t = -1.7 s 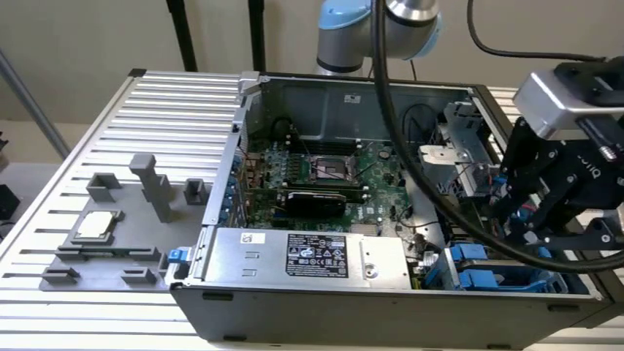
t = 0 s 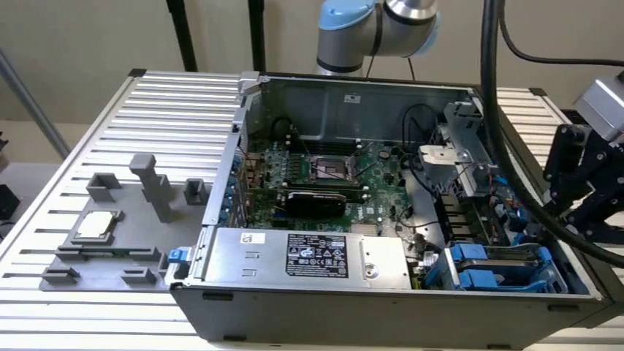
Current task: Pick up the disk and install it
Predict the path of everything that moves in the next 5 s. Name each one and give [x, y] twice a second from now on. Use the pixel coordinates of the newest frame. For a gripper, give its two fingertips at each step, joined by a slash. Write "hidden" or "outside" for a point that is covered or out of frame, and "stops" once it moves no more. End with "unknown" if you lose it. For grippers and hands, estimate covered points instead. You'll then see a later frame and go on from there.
gripper: [574, 233]/[574, 233] [563, 230]/[563, 230] [554, 226]/[556, 228] [534, 192]/[576, 255] [525, 196]/[568, 260] [533, 208]/[578, 277] [542, 212]/[587, 283] [546, 211]/[591, 281] [546, 212]/[594, 282] stops

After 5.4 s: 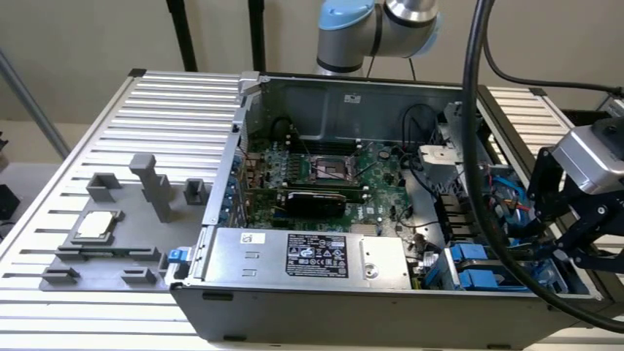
black cable connector: [522, 246] [521, 246] [520, 247] [520, 247] [519, 246] [516, 244] [512, 243] [507, 243] stops
gripper: [546, 212]/[596, 281] [547, 211]/[597, 280] [562, 248]/[562, 248] [562, 248]/[562, 248] [563, 247]/[563, 247] [560, 246]/[560, 246] [553, 246]/[553, 246] [546, 247]/[546, 247] stops

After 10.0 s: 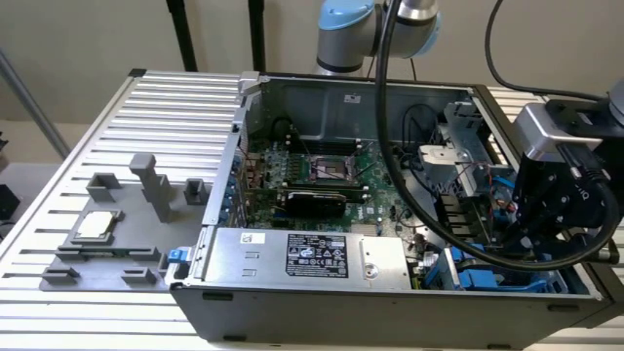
black cable connector: [504, 247] [504, 247] [504, 248] [504, 249] [504, 249] [505, 248] [507, 248] [513, 244] [518, 240] [519, 238] [520, 235]
gripper: [540, 249]/[540, 249] [540, 250]/[540, 250] [539, 250]/[539, 250] [539, 251]/[539, 251] [539, 251]/[539, 251] [538, 251]/[538, 251] [531, 214]/[564, 280] [539, 205]/[576, 272] stops

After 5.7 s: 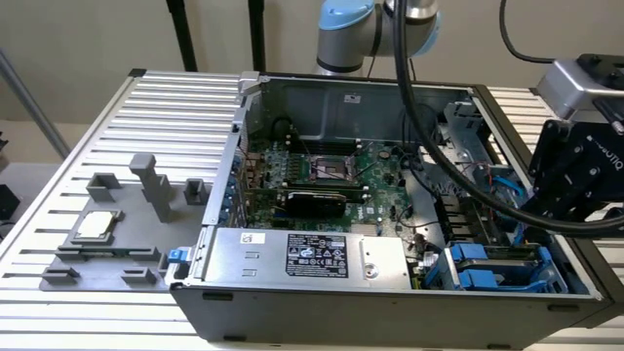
black cable connector: [522, 231] [521, 231] [520, 230] [519, 231] [518, 231] [517, 231] [516, 230] [516, 229] [513, 228] [508, 228] [502, 232]
gripper: [548, 197]/[587, 265] [552, 192]/[593, 260] [544, 191]/[583, 259] [538, 193]/[576, 260] [537, 194]/[575, 261] [536, 195]/[573, 261] [535, 194]/[572, 260] [543, 230]/[543, 230] [543, 230]/[543, 230] [538, 232]/[538, 232] [532, 237]/[532, 237]

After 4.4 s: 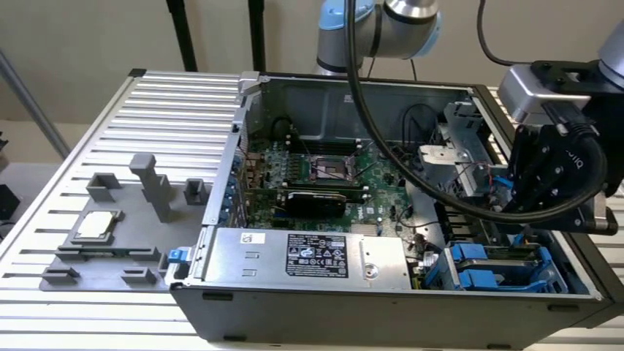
black cable connector: [509, 227] [503, 231] [500, 235] [500, 238] [499, 241] [499, 244] stops
gripper: [539, 231]/[539, 231] [533, 236]/[533, 236] [531, 241]/[531, 241] [531, 244]/[531, 244] stops

